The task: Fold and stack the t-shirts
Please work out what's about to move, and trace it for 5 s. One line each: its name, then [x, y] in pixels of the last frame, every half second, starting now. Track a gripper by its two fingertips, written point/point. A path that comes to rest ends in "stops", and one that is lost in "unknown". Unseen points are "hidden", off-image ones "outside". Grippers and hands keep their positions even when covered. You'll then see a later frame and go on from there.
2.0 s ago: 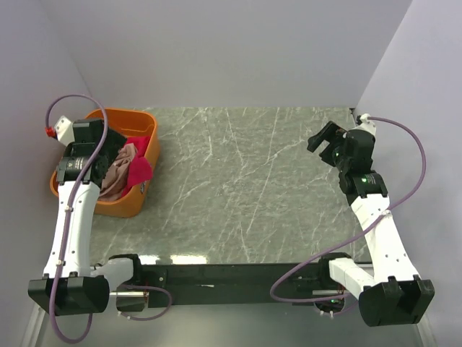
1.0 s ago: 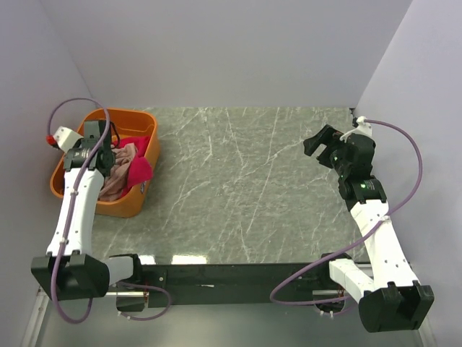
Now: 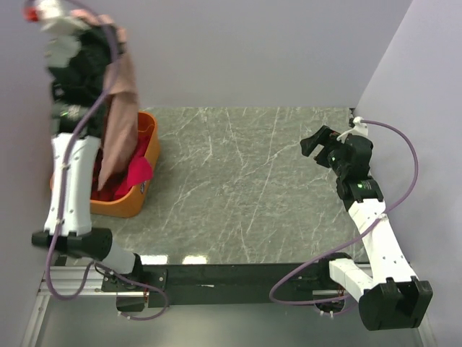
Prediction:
dusty pink printed t-shirt: [117, 107] [213, 89] [270, 134] [269, 157] [267, 160] [267, 160] [266, 162] [263, 163] [263, 163] [263, 163] [259, 157]
robot's left gripper: [113, 26]/[113, 26] [231, 23]/[232, 23] [229, 34]/[229, 34] [181, 157]/[202, 147] [198, 167]/[216, 159] [213, 167]/[213, 167] [203, 169]/[203, 169] [198, 175]/[198, 175] [198, 175]/[198, 175] [196, 173]/[196, 173] [189, 144]/[189, 144]
robot's right gripper: [302, 141]/[321, 149] [305, 144]/[325, 153] [314, 155]/[335, 167] [301, 170]/[322, 181] [306, 190]/[325, 204] [308, 193]/[325, 208] [305, 193]/[317, 204] [303, 192]/[313, 201] [305, 190]/[315, 198] [310, 193]/[310, 193] [324, 159]/[324, 159]

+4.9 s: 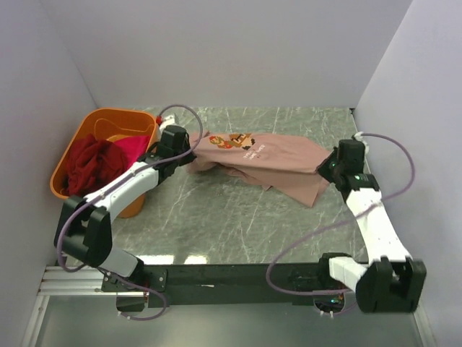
dusty pink printed t-shirt: [263, 160] [245, 144] [251, 127] [248, 109] [260, 98] [263, 152] [263, 154] [263, 154] [257, 161] [254, 165] [254, 165]
robot's left gripper: [192, 153]/[192, 153] [167, 110]/[167, 110] [159, 44]/[159, 44] [183, 35]/[183, 35] [185, 88]/[185, 88] [178, 177]/[201, 171] [181, 203]/[201, 196] [206, 200]/[206, 200] [204, 217]/[204, 217] [182, 230]/[207, 223] [187, 218]/[191, 217]
robot's right gripper: [319, 168]/[319, 168] [345, 130]/[345, 130] [365, 78]/[365, 78] [344, 51]/[344, 51] [339, 113]/[339, 113] [326, 176]/[338, 186] [326, 168]/[339, 180] [324, 167]/[336, 179] [319, 167]/[331, 178] [317, 172]/[328, 183] [315, 175]/[326, 185]

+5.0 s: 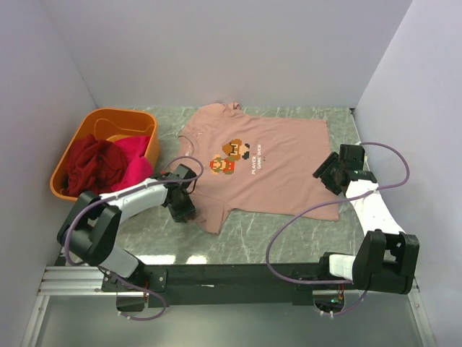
dusty pink printed t-shirt: [254, 165] [255, 163] [255, 163] [256, 163] [255, 163] [250, 172] [247, 178] [247, 178] [247, 170] [247, 157] [246, 155]
robot's left gripper: [185, 220]/[192, 217] [201, 187]/[201, 187] [206, 179]/[226, 171] [196, 197]/[213, 190] [200, 200]/[202, 199] [189, 238]/[197, 235] [179, 218]/[202, 206] [179, 193]/[199, 181] [184, 176]/[203, 164] [188, 154]/[206, 143] [179, 163]/[198, 151]
robot's right gripper: [315, 175]/[326, 185] [316, 175]/[328, 185] [317, 174]/[328, 184] [317, 173]/[327, 183] [316, 173]/[327, 183] [310, 179]/[320, 187] [305, 178]/[315, 187] [298, 184]/[310, 192] [296, 172]/[308, 180] [295, 154]/[307, 162] [304, 150]/[317, 160]

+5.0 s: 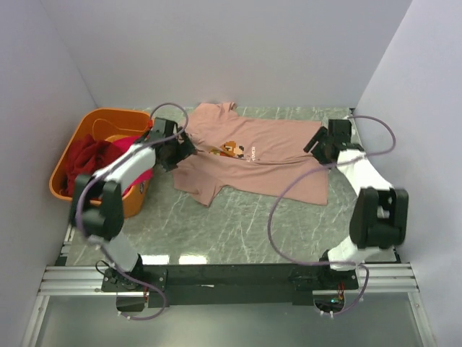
dusty pink printed t-shirt: [246, 155] [246, 155] [246, 155] [246, 155] [245, 158] [243, 165] [243, 168] [243, 170] [244, 165] [243, 157] [243, 155]
robot's left gripper: [177, 166]/[196, 153] [166, 208]/[184, 193] [184, 213]/[196, 203] [201, 195]/[201, 195] [193, 209]/[193, 209] [193, 228]/[193, 228] [194, 232]/[194, 232] [193, 234]/[193, 234] [200, 198]/[200, 198] [202, 166]/[202, 166] [191, 155]/[210, 148]
robot's right gripper: [306, 151]/[320, 161] [314, 167]/[328, 179] [311, 176]/[325, 188] [313, 180]/[326, 192] [314, 200]/[327, 212] [316, 207]/[327, 218] [320, 217]/[320, 217] [322, 219]/[322, 219] [324, 201]/[324, 201] [322, 184]/[322, 184] [318, 164]/[331, 177]

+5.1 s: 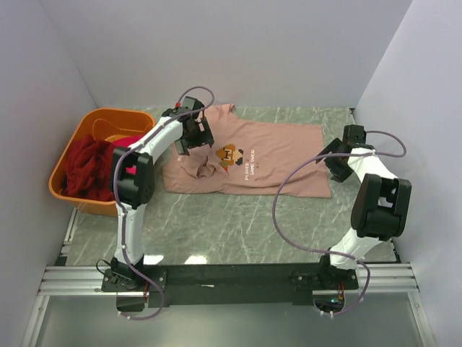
robot's left gripper: [190, 154]/[210, 147] [188, 179]/[209, 172] [198, 153]/[198, 153] [186, 161]/[201, 155] [191, 172]/[196, 170] [195, 150]/[195, 150] [184, 146]/[203, 136] [185, 168]/[205, 158] [178, 176]/[198, 165] [178, 175]/[197, 164] [183, 173]/[202, 162]
robot's right gripper: [318, 163]/[331, 177] [307, 161]/[321, 175] [306, 164]/[321, 177] [308, 163]/[323, 177] [308, 168]/[323, 182] [309, 170]/[324, 183] [309, 172]/[325, 185] [284, 166]/[301, 176] [266, 167]/[281, 178] [270, 160]/[286, 170] [297, 170]/[312, 182]

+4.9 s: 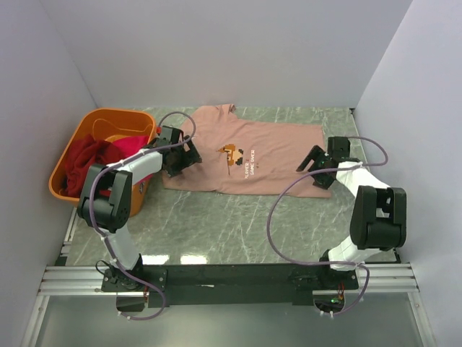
dusty pink printed t-shirt: [243, 154] [244, 155] [246, 172] [247, 183] [247, 184] [245, 188] stops
robot's left gripper: [182, 172]/[201, 161] [182, 176]/[201, 165] [181, 192]/[201, 180] [177, 202]/[199, 192] [190, 192]/[212, 183] [183, 204]/[204, 194] [203, 113]/[225, 108] [205, 120]/[225, 121] [213, 126]/[217, 126] stops
robot's right gripper: [297, 170]/[312, 183] [305, 176]/[318, 190] [308, 189]/[320, 204] [318, 195]/[331, 212] [290, 194]/[306, 207] [293, 201]/[309, 215] [301, 154]/[317, 168] [300, 163]/[316, 177] [299, 165]/[315, 178] [303, 146]/[320, 158] [307, 141]/[322, 151]

